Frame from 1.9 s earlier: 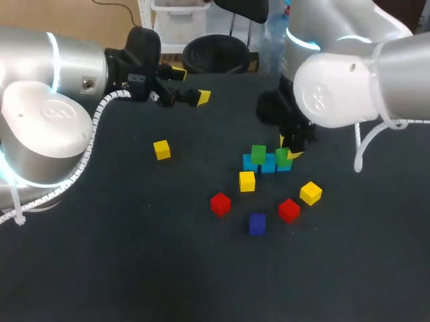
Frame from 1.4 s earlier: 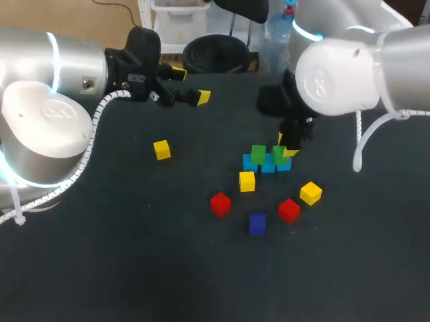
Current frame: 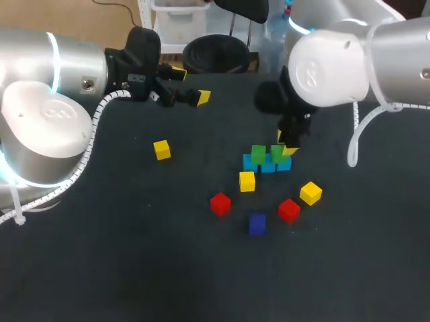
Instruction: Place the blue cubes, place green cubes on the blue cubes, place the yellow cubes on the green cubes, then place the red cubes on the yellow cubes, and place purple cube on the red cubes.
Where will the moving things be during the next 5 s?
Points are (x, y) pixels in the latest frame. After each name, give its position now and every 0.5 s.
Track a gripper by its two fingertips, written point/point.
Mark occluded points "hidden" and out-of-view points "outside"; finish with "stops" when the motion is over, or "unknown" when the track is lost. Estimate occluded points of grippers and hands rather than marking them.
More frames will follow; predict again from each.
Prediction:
robot's right gripper: (287, 153)/(283, 143) (285, 155)/(280, 142) (283, 158)/(279, 148) (283, 156)/(279, 147) (283, 155)/(280, 146) (284, 154)/(281, 145) (286, 161)/(281, 144) (286, 160)/(281, 143) (284, 156)/(282, 147) (283, 157)/(280, 148) (284, 163)/(277, 141)

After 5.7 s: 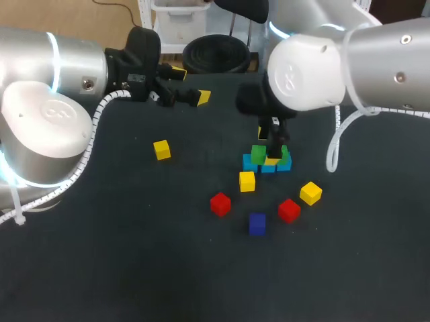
robot's right gripper: (270, 164)/(263, 139) (265, 156)/(262, 145) (267, 156)/(263, 145) (263, 157)/(259, 145) (263, 157)/(259, 145) (274, 141)/(273, 115) (295, 156)/(287, 129) (285, 175)/(273, 146) (271, 188)/(260, 166) (256, 191)/(249, 175) (256, 191)/(249, 174)

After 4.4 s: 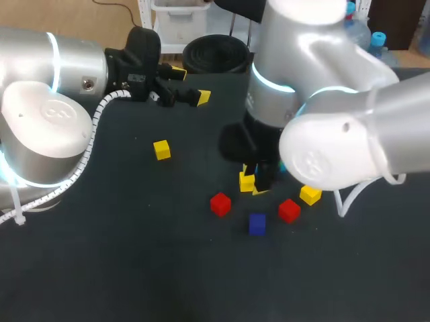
yellow cube: (247, 182) (247, 182) (247, 182) (247, 182) (247, 182) (251, 186) (258, 180) (267, 159) (268, 150) (270, 145) (271, 143)
robot's right gripper: (257, 192)/(249, 175) (256, 191)/(249, 175) (258, 198)/(245, 166) (256, 198)/(243, 167) (256, 198)/(244, 168) (253, 189)/(248, 178) (261, 184)/(257, 173) (270, 158)/(269, 147) (269, 152)/(268, 141) (271, 146)/(270, 136) (272, 145)/(271, 134)

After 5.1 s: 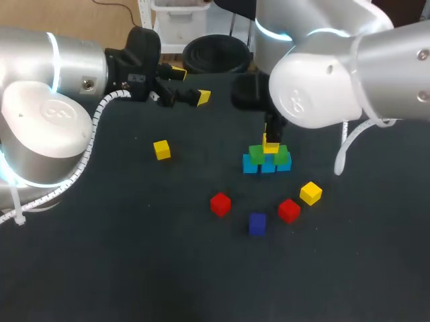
robot's right gripper: (272, 145)/(271, 135) (272, 146)/(271, 135) (271, 147)/(270, 137) (271, 146)/(270, 136) (272, 148)/(270, 135) (274, 148)/(272, 128) (274, 144)/(272, 134) (273, 145)/(272, 135) (273, 145)/(271, 135) (275, 152)/(271, 126) (275, 155)/(270, 125)

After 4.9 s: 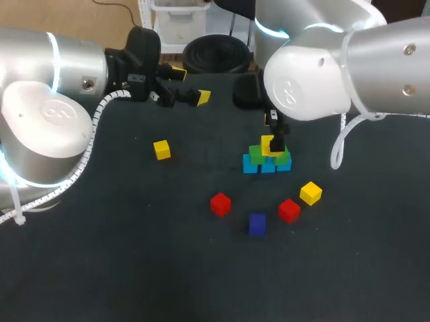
robot's right gripper: (275, 154)/(271, 125) (273, 153)/(268, 124) (272, 144)/(270, 133) (273, 144)/(271, 134) (274, 145)/(272, 135) (276, 146)/(274, 136) (275, 148)/(273, 138) (275, 148)/(273, 137) (275, 151)/(272, 133) (294, 128)/(296, 101) (313, 144)/(320, 120)

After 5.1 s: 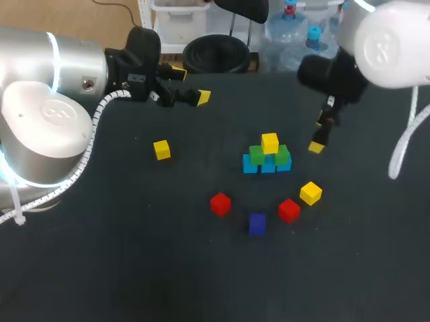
robot's right gripper: (315, 150)/(322, 126) (318, 187)/(324, 168) (315, 187)/(321, 170) (315, 171)/(320, 157) (304, 168)/(309, 154) (308, 169)/(316, 145) (311, 158)/(312, 156) (312, 157)/(312, 157) (314, 158)/(314, 157) (304, 157)/(304, 156) (299, 156)/(299, 156)

